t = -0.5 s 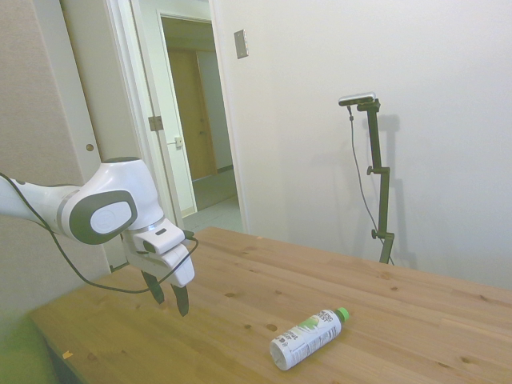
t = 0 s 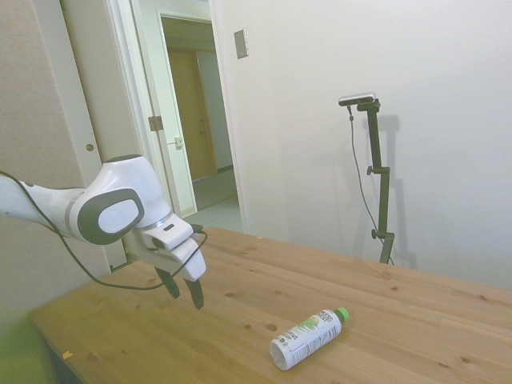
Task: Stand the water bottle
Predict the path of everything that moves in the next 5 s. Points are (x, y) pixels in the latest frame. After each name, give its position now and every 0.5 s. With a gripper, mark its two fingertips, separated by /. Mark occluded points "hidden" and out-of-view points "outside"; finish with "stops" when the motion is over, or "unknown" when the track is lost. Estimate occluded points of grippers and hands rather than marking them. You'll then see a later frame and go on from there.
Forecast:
white bottle with green cap: (308, 338) (308, 338) (308, 338) (308, 338) (308, 338) (306, 337) (301, 334) (298, 334) (288, 310) (270, 262) (266, 242)
gripper: (202, 303)/(181, 293) (263, 286)/(242, 275) (321, 288)/(297, 274) (351, 309)/(326, 291) (350, 327)/(326, 309) (347, 328)/(324, 310) (341, 324)/(326, 312) (336, 319)/(329, 314) (318, 279)/(312, 275) (285, 227)/(279, 225) (275, 209)/(270, 208)

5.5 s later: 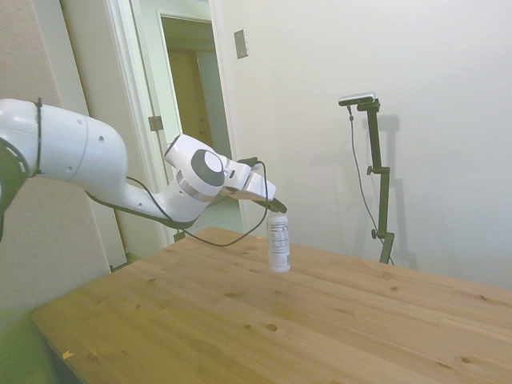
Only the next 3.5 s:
gripper: (282, 208)/(277, 208) (282, 202)/(278, 202) (283, 208)/(278, 208) (280, 213)/(275, 212) (284, 216)/(279, 215) (286, 217)/(281, 215) (288, 220)/(274, 215) (254, 209)/(238, 203)

